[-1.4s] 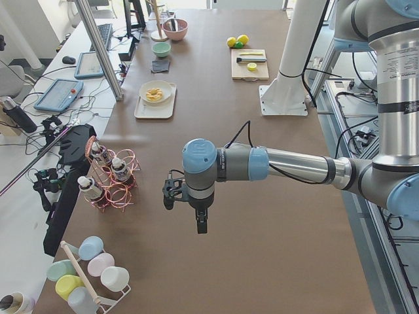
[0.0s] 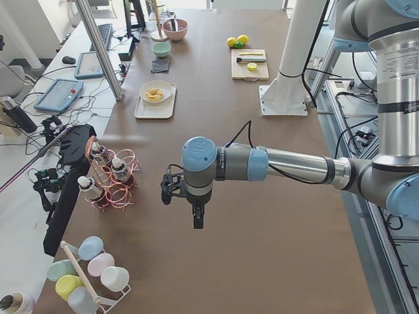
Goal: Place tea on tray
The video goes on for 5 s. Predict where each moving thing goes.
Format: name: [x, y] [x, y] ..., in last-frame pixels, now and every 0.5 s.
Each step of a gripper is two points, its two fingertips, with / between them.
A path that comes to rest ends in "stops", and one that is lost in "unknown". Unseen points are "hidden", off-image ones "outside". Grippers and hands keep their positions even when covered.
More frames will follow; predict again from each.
robot's left gripper: [198, 222]/[199, 197] [188, 219]/[194, 195] [174, 213]/[184, 190] [156, 187]/[167, 167] [137, 176]/[146, 158] [119, 173]/[127, 154] [114, 167]/[122, 150] [113, 168]/[120, 153] [114, 170]/[120, 157] [113, 168]/[118, 158] [109, 161]/[112, 155]

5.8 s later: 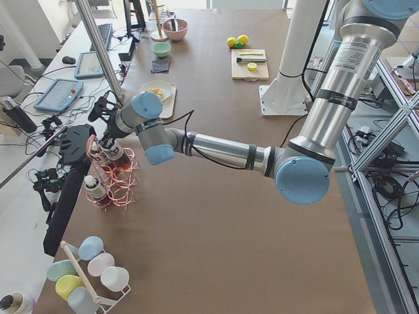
tea bottle with white cap: [116, 154] [140, 115] [162, 91] [180, 88] [198, 87] [207, 87] stops
robot's left gripper: [105, 132]/[109, 125] [129, 96]/[134, 91] [161, 69]/[166, 66] [190, 68]/[194, 65] [199, 72]/[203, 70] [204, 73]/[208, 70] [203, 74]/[209, 71] [200, 73]/[212, 66] [189, 89]/[199, 79] [174, 143]/[182, 129] [173, 210]/[183, 191]
robot's right gripper: outside outside outside outside outside outside outside outside outside outside [196, 14]/[189, 11]

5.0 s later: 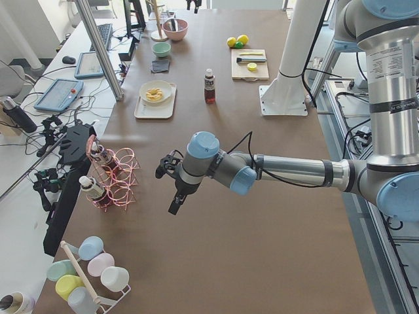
tea bottle with white cap: [209, 88] [209, 88] [209, 88] [209, 88] [209, 88] [209, 88] [209, 87] [208, 87] [207, 86] [194, 88] [178, 90]
robot's left gripper: [173, 210]/[183, 191] [181, 234]/[191, 213] [183, 238]/[192, 217] [187, 238]/[196, 216] [190, 240]/[198, 218] [191, 241]/[199, 218] [191, 241]/[199, 218] [190, 241]/[199, 218] [190, 240]/[198, 217] [191, 240]/[199, 218] [195, 243]/[202, 220]
robot's right gripper: [196, 14]/[189, 11] [199, 37]/[189, 34] [209, 52]/[198, 49] [222, 67]/[210, 64] [222, 74]/[210, 68] [217, 75]/[206, 68] [215, 77]/[206, 71] [211, 76]/[207, 74] [208, 73]/[204, 71] [194, 74]/[191, 71] [169, 78]/[166, 75]

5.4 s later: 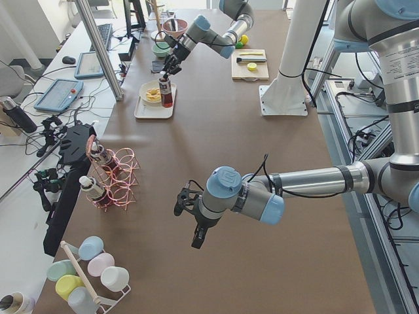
tea bottle with white cap: [166, 92] [154, 96] stops
robot's left gripper: [195, 243]/[202, 220] [195, 242]/[202, 219] [194, 242]/[202, 219] [195, 242]/[202, 219] [195, 242]/[202, 219] [197, 237]/[204, 214] [198, 234]/[206, 211] [199, 233]/[207, 209] [203, 236]/[210, 213] [209, 241]/[215, 217] [216, 245]/[219, 221]
robot's right gripper: [156, 83]/[154, 79] [151, 85]/[149, 82] [151, 86]/[149, 83] [151, 87]/[149, 83] [153, 87]/[149, 78] [150, 76]/[146, 68] [160, 47]/[158, 42] [182, 24]/[183, 18] [206, 12]/[204, 5] [215, 10]/[215, 4] [217, 9]/[217, 4]

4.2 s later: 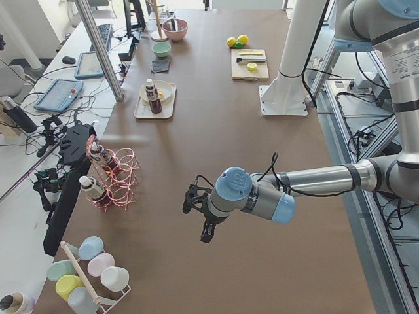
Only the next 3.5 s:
robot's left gripper: [207, 239]/[213, 215] [213, 244]/[218, 220] [218, 245]/[221, 221] [221, 244]/[223, 221] [219, 237]/[220, 214] stops
robot's right gripper: [212, 11]/[210, 4] [216, 10]/[216, 4] [217, 9]/[217, 3] stops

